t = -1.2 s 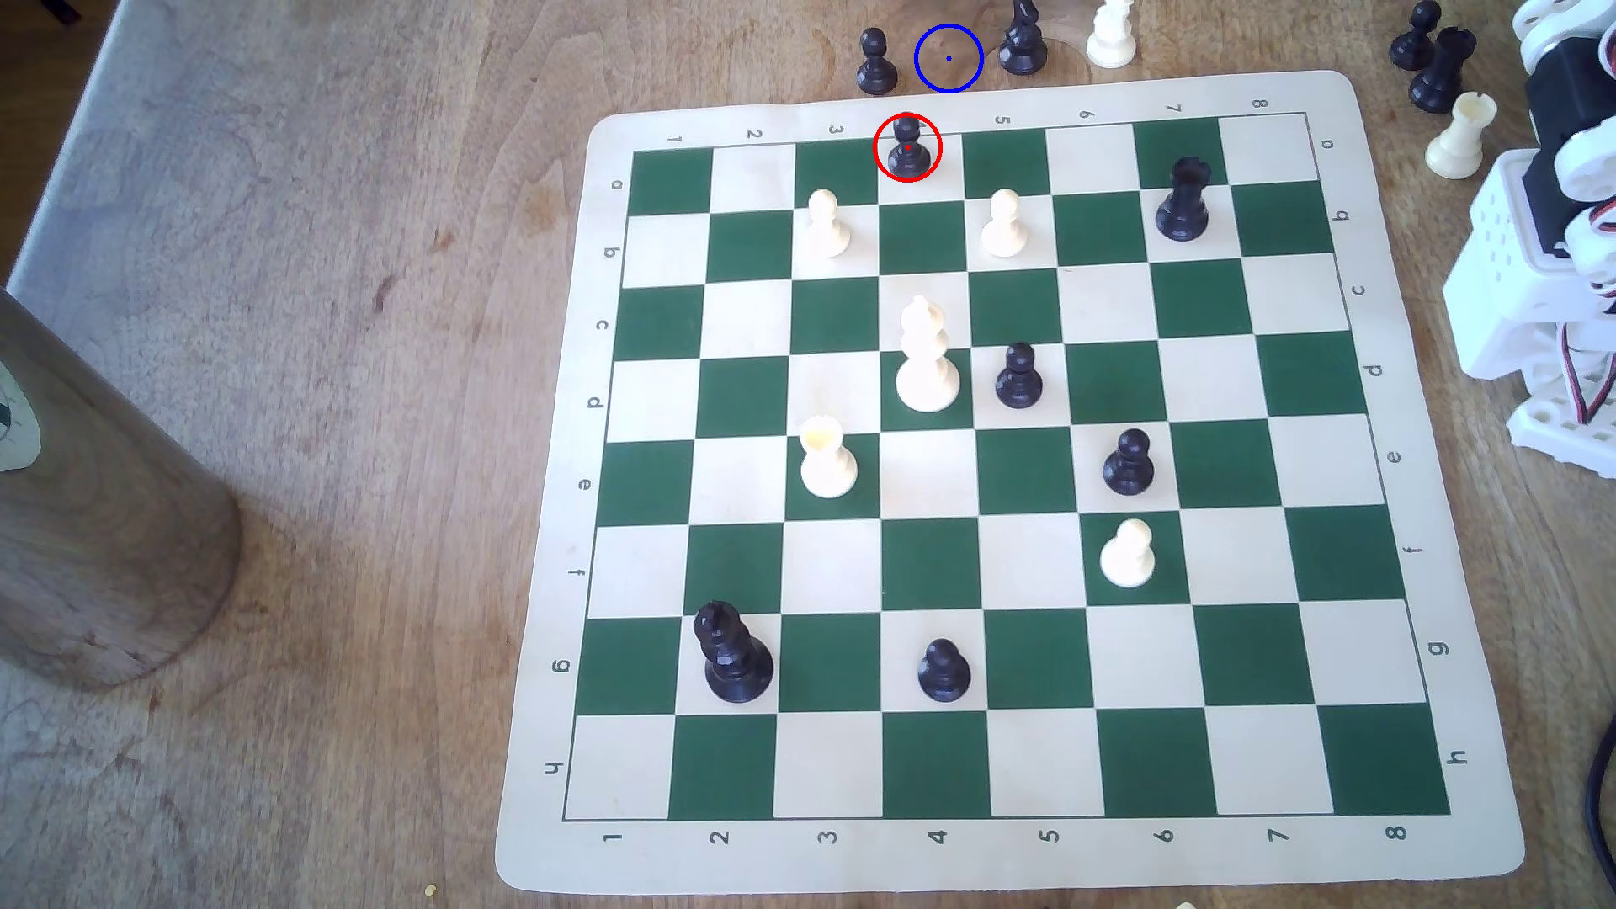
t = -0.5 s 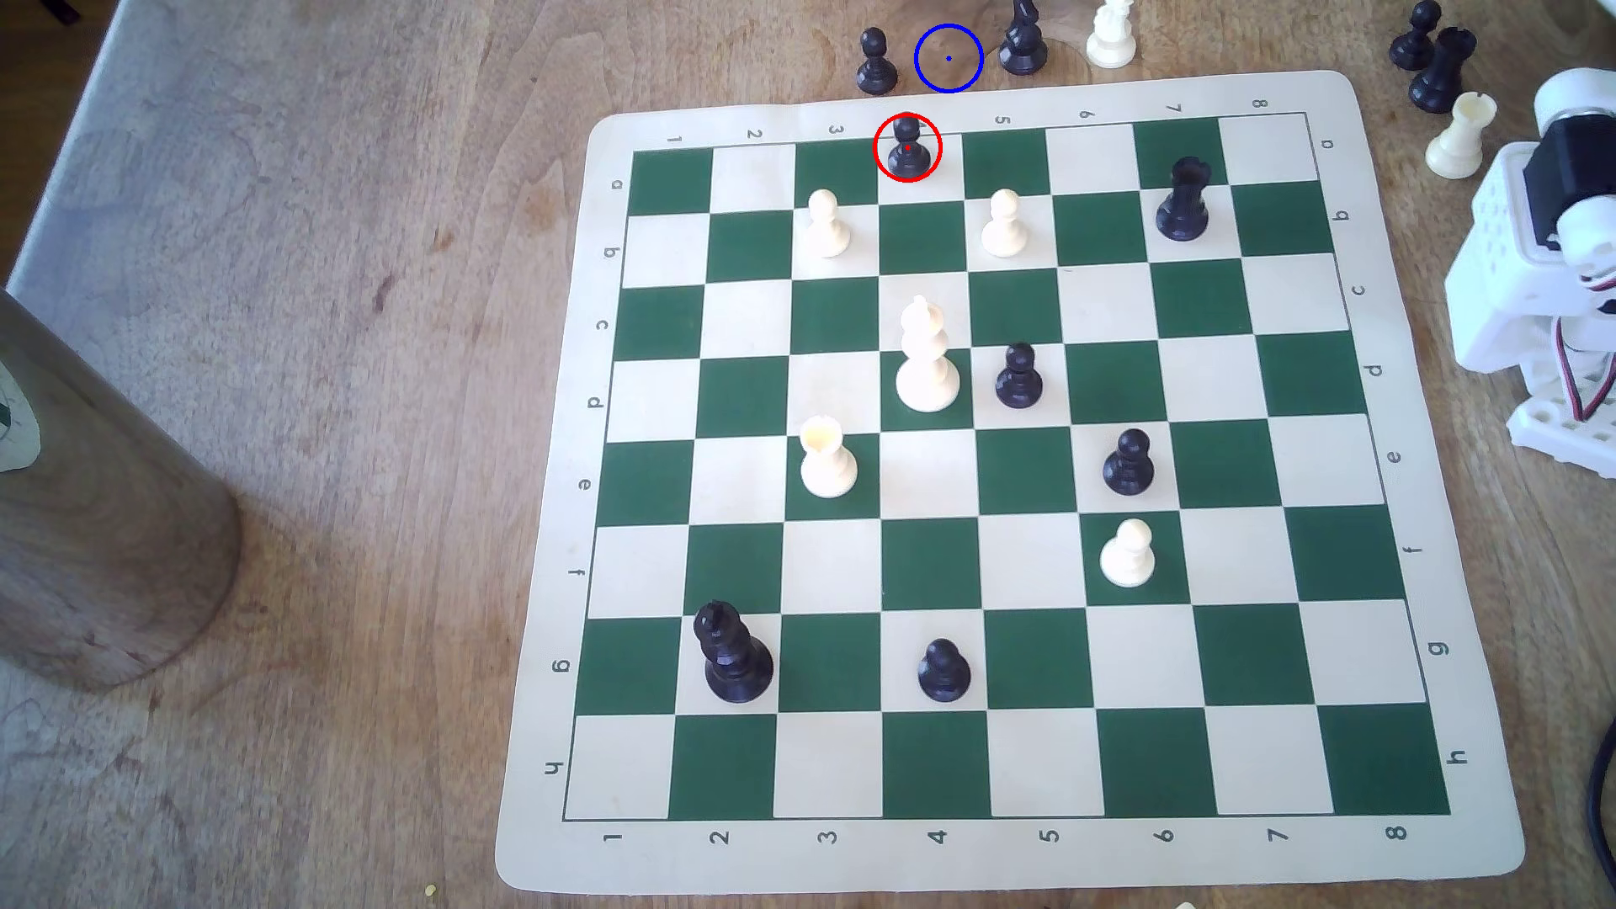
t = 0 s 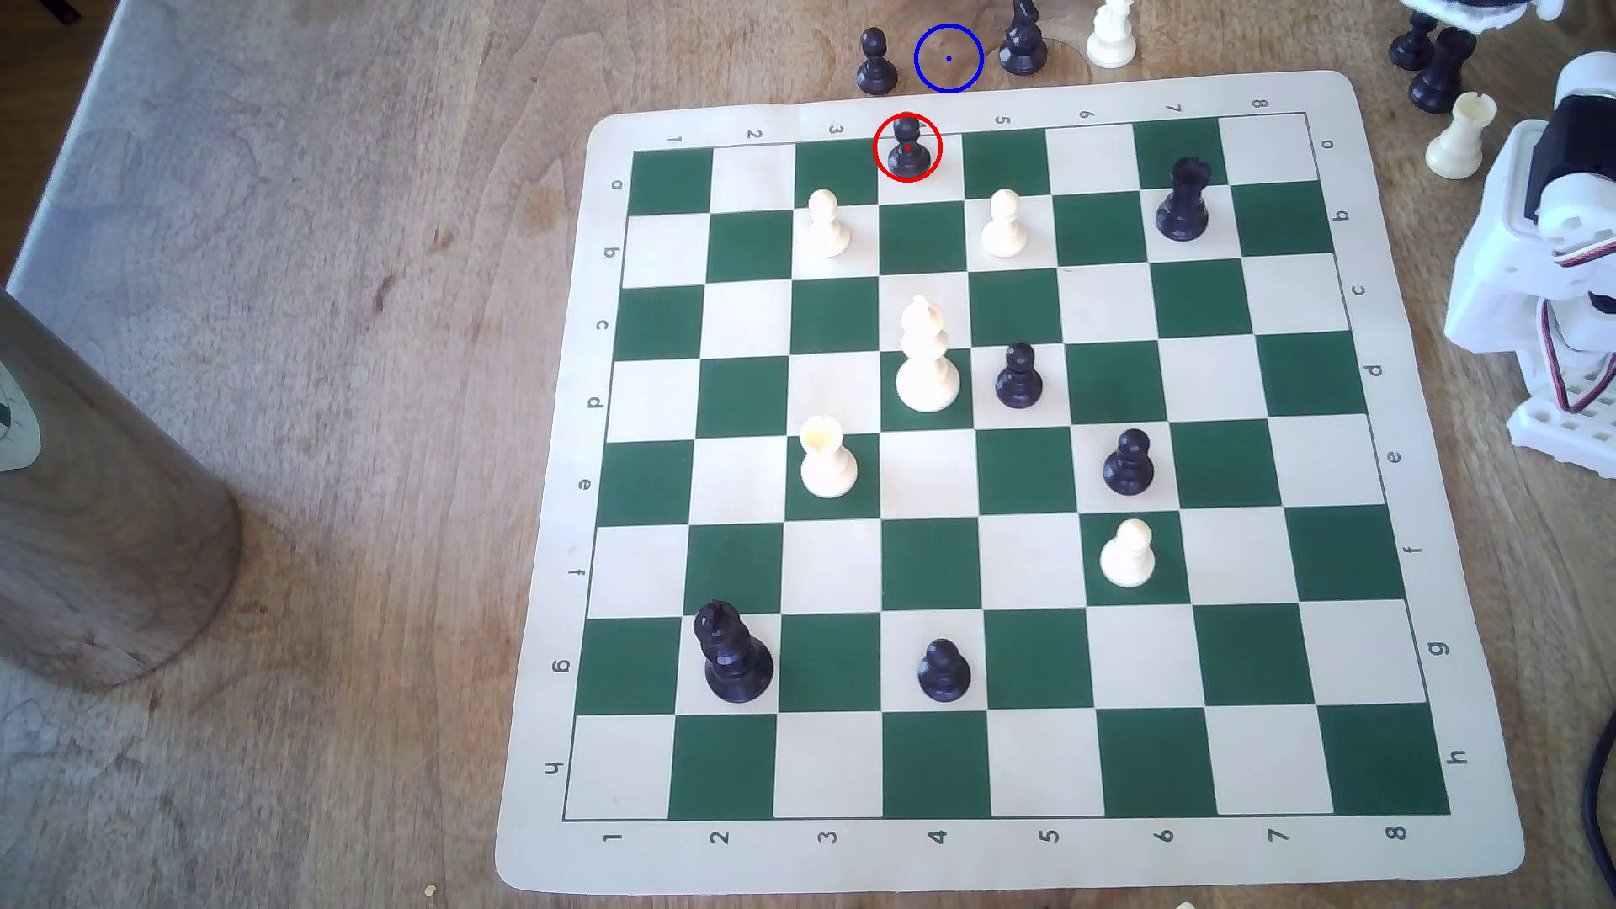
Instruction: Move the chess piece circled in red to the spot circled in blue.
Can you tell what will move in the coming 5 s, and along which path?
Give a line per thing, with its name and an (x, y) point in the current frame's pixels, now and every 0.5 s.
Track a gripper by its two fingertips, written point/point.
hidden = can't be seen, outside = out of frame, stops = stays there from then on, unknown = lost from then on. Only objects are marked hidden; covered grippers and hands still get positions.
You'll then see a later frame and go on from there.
black pawn: (909, 146) (909, 146) (909, 146) (909, 146) (909, 146) (909, 146) (909, 146) (906, 145) (898, 94) hidden (954, 30)
gripper: outside (1023, 43)/(1024, 41) (901, 115)/(926, 93) (887, 121)/(913, 100) (901, 137)/(929, 116) (887, 139)/(914, 118) (879, 135)/(907, 115) (879, 151)/(887, 144) (882, 132)/(891, 126) outside (926, 26)/(935, 20)

